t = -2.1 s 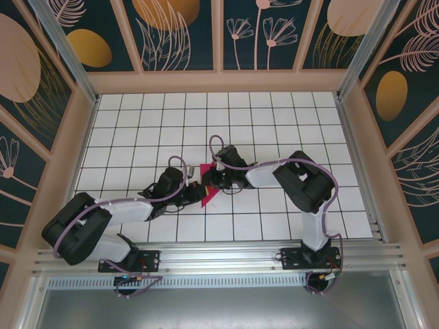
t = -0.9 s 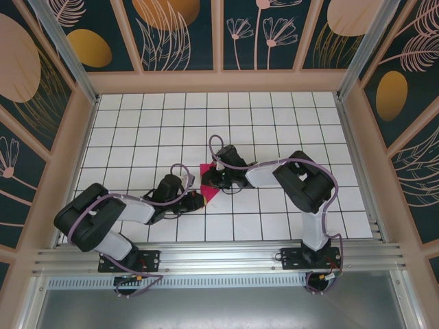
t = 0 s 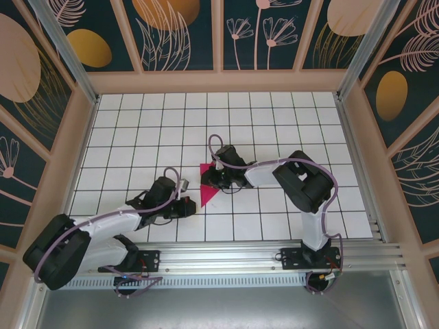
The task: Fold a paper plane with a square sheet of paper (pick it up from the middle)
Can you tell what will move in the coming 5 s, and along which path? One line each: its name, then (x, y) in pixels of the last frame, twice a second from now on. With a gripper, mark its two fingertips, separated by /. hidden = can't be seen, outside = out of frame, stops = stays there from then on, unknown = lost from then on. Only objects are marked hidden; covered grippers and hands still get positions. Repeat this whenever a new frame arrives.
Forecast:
red folded paper sheet: (210, 181) (210, 181) (210, 181) (210, 180) (210, 180) (210, 180) (209, 180) (207, 179) (207, 176) (209, 171) (211, 180)
robot's left gripper: (197, 208)/(197, 208) (208, 189)/(208, 189) (207, 194)/(207, 194) (203, 197)/(203, 197) (203, 197)/(203, 197) (203, 197)/(203, 197) (202, 197)/(203, 197) (202, 197)/(203, 197) (203, 198)/(203, 198) (203, 198)/(203, 198) (198, 193)/(199, 193)
robot's right gripper: (202, 182)/(204, 183) (202, 182)/(204, 183) (201, 181)/(204, 182) (203, 176)/(207, 177) (201, 181)/(201, 181) (202, 189)/(203, 189) (202, 187)/(203, 187) (204, 177)/(205, 177) (204, 171)/(205, 171) (208, 156)/(209, 156) (209, 169)/(211, 170)

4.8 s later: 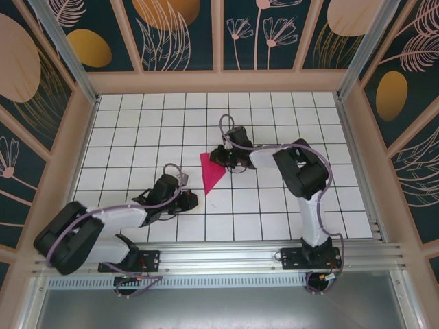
red folded paper sheet: (212, 170) (209, 196) stops
robot's left gripper: (198, 200)/(198, 200) (203, 193)/(204, 193) (203, 204)/(204, 204) stops
robot's right gripper: (210, 159)/(211, 160) (209, 184)/(210, 185) (208, 185)/(210, 186) (214, 178)/(216, 179) (221, 170)/(223, 171) (206, 179)/(207, 179) (211, 182)/(211, 182) (218, 174)/(218, 175) (216, 168)/(217, 168) (210, 185)/(211, 185) (210, 184)/(211, 185)

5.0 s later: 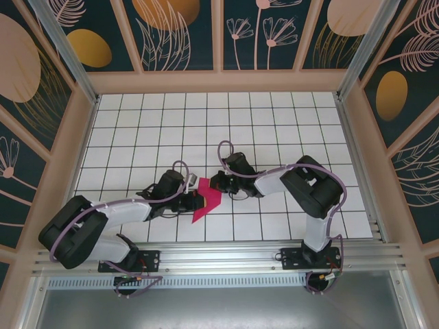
robot's left gripper: (205, 204)/(206, 204) (200, 217)/(200, 217) (196, 222)/(196, 222) (191, 225)/(191, 225) (198, 195)/(198, 194) (195, 196)/(196, 196) (197, 198)/(198, 198) (198, 198)/(199, 198) (199, 198)/(200, 198) (201, 198)/(202, 198) (203, 199)/(203, 199)
robot's right gripper: (210, 184)/(211, 185) (209, 184)/(210, 184) (209, 184)/(209, 184) (208, 183)/(209, 183) (208, 171)/(213, 172) (213, 187)/(221, 190) (215, 193)/(223, 196) (213, 193)/(221, 196) (219, 195)/(226, 199) (217, 195)/(224, 199) (211, 190)/(219, 195)

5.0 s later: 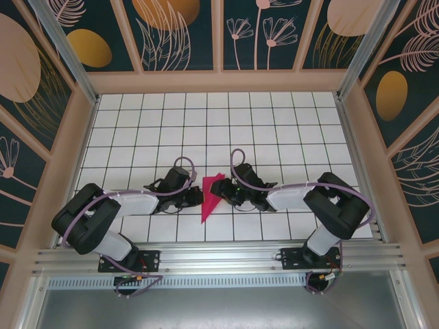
red folded paper sheet: (212, 194) (212, 194) (212, 191) (223, 181) (227, 187) (212, 186) (207, 186) (207, 185) (207, 185) (208, 187) (209, 188)
robot's left gripper: (203, 199)/(203, 199) (203, 200)/(204, 199) (200, 201)/(202, 201) (181, 185)/(186, 183) (158, 188)/(165, 184) (154, 193)/(162, 189) (170, 194)/(179, 190) (182, 190)/(191, 184) (182, 185)/(191, 177) (186, 189)/(195, 181) (189, 191)/(199, 183)
robot's right gripper: (211, 190)/(219, 195) (210, 191)/(215, 194) (210, 191)/(211, 192) (222, 172)/(222, 172) (233, 180)/(235, 180) (202, 186)/(212, 184) (212, 171)/(221, 172) (218, 175)/(221, 176) (209, 193)/(210, 193) (213, 196)/(214, 197) (216, 199)/(218, 200)

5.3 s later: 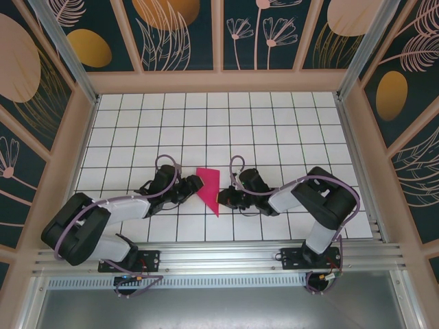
robot's left gripper: (193, 191)/(202, 184) (202, 186)/(208, 181) (205, 181)/(205, 181) (203, 181)/(204, 180) (203, 181)/(204, 180) (203, 181)/(204, 180) (201, 183)/(204, 180) (186, 172)/(194, 164) (183, 176)/(191, 169) (185, 178)/(192, 171) (187, 180)/(195, 173)
robot's right gripper: (216, 199)/(218, 200) (216, 199)/(218, 200) (219, 192)/(223, 193) (216, 199)/(222, 195) (209, 201)/(216, 195) (210, 197)/(213, 194) (212, 195)/(212, 195) (214, 197)/(215, 197) (216, 199)/(216, 198) stops

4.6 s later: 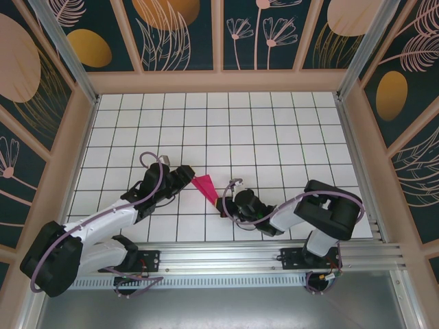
robot's left gripper: (185, 178)/(193, 171) (189, 179)/(196, 173) (198, 185)/(206, 177) (194, 189)/(205, 179) (197, 188)/(204, 181) (198, 188)/(200, 186) (200, 186)/(201, 185) (199, 186)/(201, 186) (200, 186)/(201, 185) (200, 187)/(201, 185) (194, 186)/(203, 179)
robot's right gripper: (217, 200)/(217, 200) (218, 201)/(218, 201) (214, 200)/(215, 200) (213, 200)/(214, 200) (210, 202)/(212, 202) (208, 204)/(212, 203) (208, 209)/(214, 204) (209, 209)/(215, 205) (209, 208)/(215, 203) (210, 204)/(210, 204) (211, 203)/(211, 202)

